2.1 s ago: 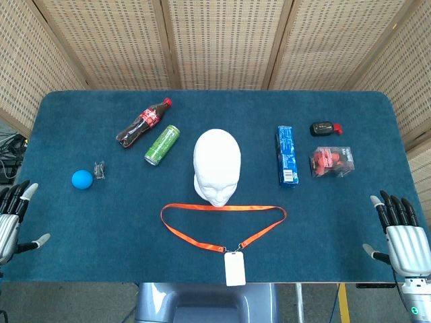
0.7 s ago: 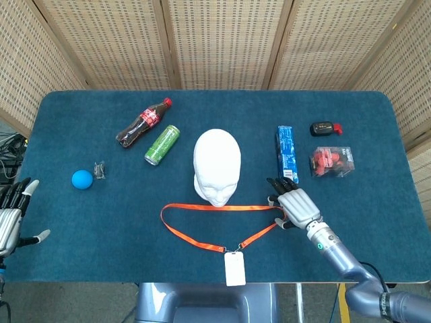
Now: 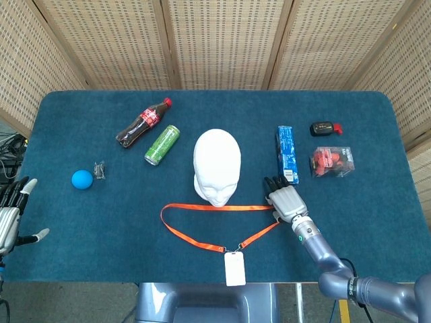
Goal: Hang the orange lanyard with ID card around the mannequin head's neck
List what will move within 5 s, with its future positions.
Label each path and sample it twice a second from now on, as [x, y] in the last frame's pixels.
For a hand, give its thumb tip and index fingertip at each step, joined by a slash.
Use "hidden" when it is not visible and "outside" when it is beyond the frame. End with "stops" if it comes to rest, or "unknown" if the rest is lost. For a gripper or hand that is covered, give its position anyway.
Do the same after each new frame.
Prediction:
orange lanyard with ID card: [226, 240] [226, 241] [227, 241] [228, 241] [229, 241] [230, 242] [230, 242] [230, 242] [228, 245] [225, 247] [222, 231]
left robot hand: [48, 230]/[36, 180] [53, 230]/[42, 180] [83, 225]/[80, 184] [139, 213]/[145, 194] [166, 203]/[171, 196] [175, 208]/[179, 201] [177, 209]/[181, 202] [178, 208]/[180, 204] [176, 211]/[178, 208] [173, 215]/[176, 212] [167, 200]/[169, 197]
right robot hand: [274, 213]/[269, 203] [274, 211]/[271, 206] [276, 212]/[274, 207] [280, 214]/[278, 209] [283, 214]/[281, 210] [282, 216]/[281, 212] [280, 217]/[279, 213] [280, 217]/[278, 214] [277, 221]/[275, 218] [275, 225]/[272, 220] [275, 211]/[273, 207]

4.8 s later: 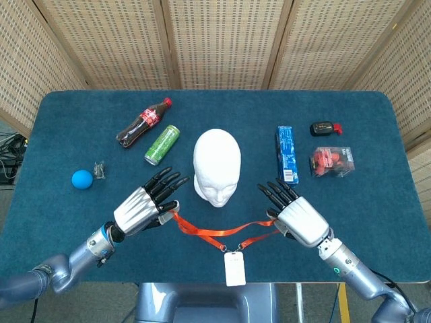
orange lanyard with ID card: [225, 247] [217, 199] [216, 175] [215, 161] [219, 181] [220, 186] [220, 186] [220, 186] [220, 187] [221, 190] [222, 206]
left robot hand: [172, 215]/[175, 211] [156, 172]/[158, 168] [152, 153]/[154, 149] [151, 142]/[154, 131] [150, 148]/[144, 103] [109, 164]/[98, 109] [77, 192]/[62, 139] [62, 212]/[43, 161] [63, 214]/[46, 162] stops
right robot hand: [275, 223]/[273, 219] [274, 186]/[272, 182] [279, 159]/[278, 154] [281, 137]/[281, 132] [282, 146]/[297, 105] [326, 156]/[337, 116] [315, 195]/[311, 170] [283, 224]/[270, 209] [260, 224]/[249, 211] [260, 228]/[250, 215] [259, 252]/[246, 240]

